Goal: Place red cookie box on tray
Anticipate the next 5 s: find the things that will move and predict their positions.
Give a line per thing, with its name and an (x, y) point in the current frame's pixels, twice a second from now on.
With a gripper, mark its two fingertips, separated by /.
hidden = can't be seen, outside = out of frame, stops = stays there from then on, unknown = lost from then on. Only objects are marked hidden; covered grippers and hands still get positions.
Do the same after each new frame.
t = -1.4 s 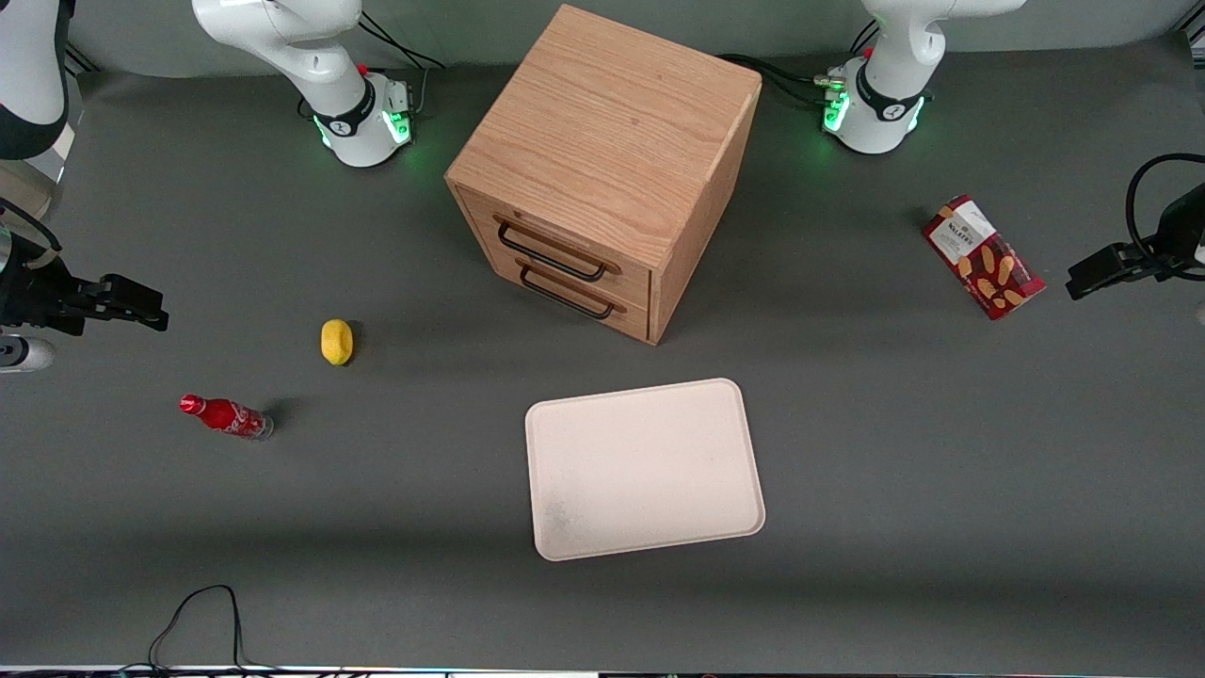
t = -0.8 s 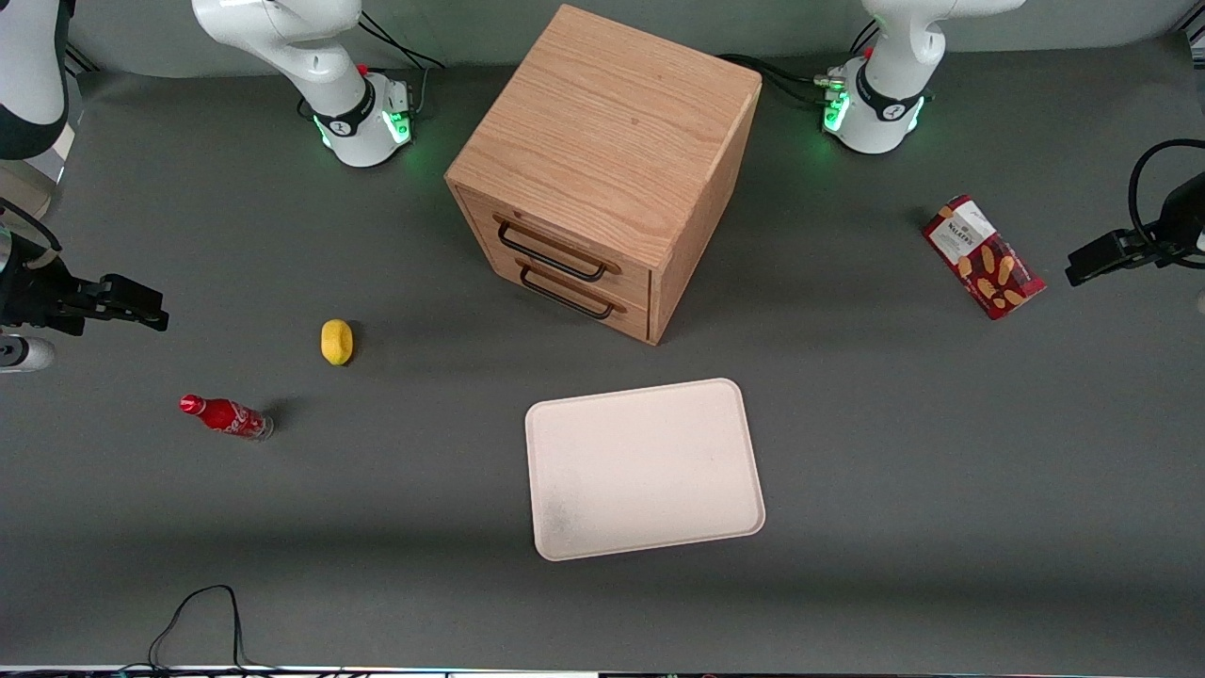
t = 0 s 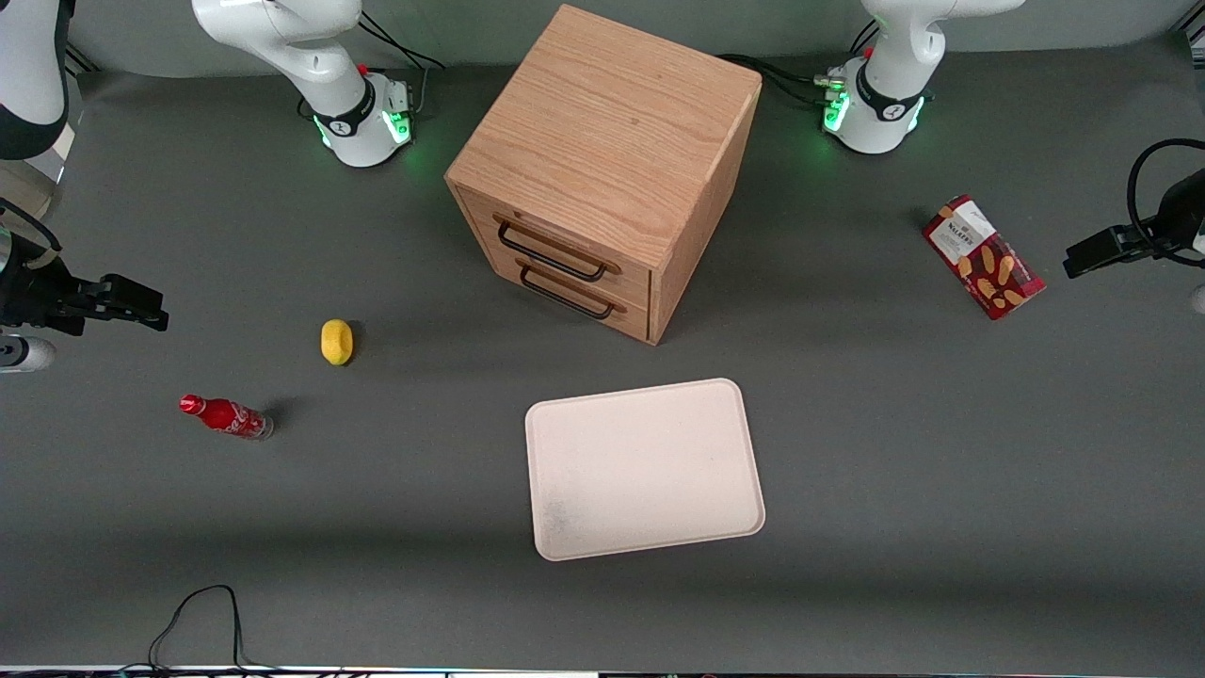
gripper: (1070, 270)/(1149, 252) (1070, 264)/(1148, 244) (1074, 254)/(1152, 232) (1162, 242)/outside outside (1117, 213)/(1165, 177) (1030, 251)/(1068, 219) (992, 268)/(1027, 239) (978, 272)/(1013, 244) (983, 266)/(996, 256) (991, 261)/(992, 260)

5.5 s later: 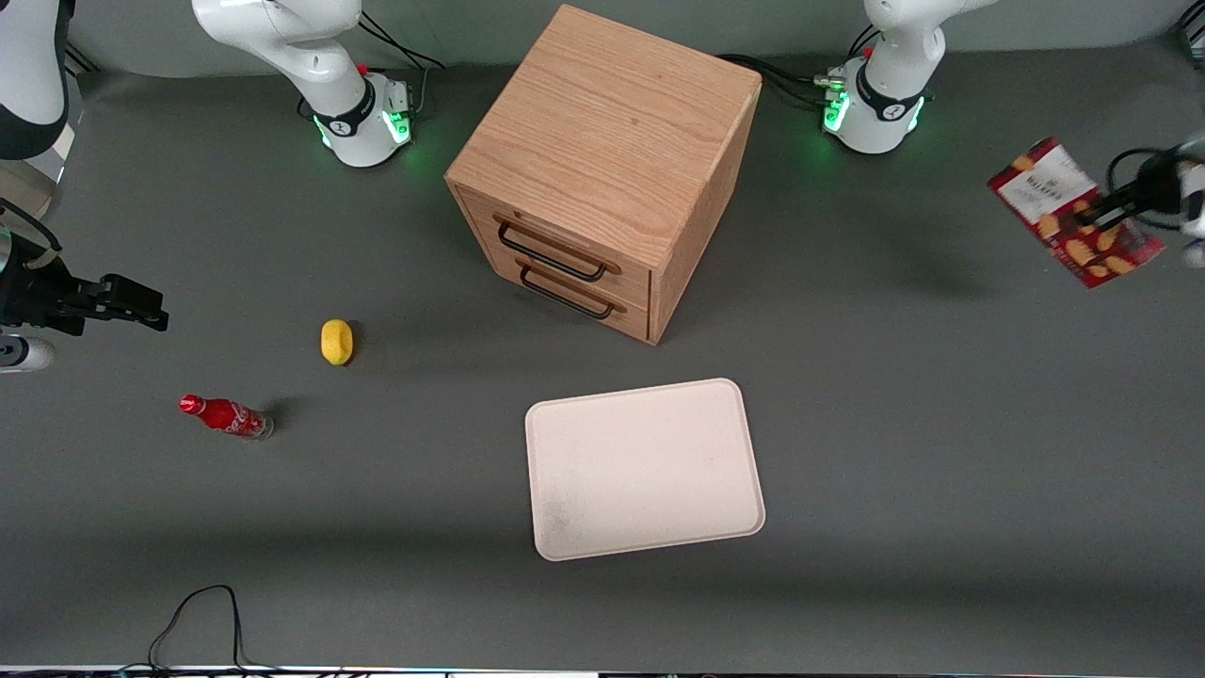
red cookie box: (1075, 213) (1147, 164) (1001, 258) (904, 324) (830, 377) (756, 430) (732, 447) stops
gripper: (1080, 219)/(1082, 218) (1176, 174)/(1179, 173) (1042, 263)/(1045, 262) (824, 374)/(827, 374) (745, 435)/(747, 435) (736, 456)/(738, 456) (734, 455)/(736, 455) (722, 454)/(750, 451) (720, 462)/(775, 456) (858, 417)/(927, 411) (1006, 312)/(1085, 301)

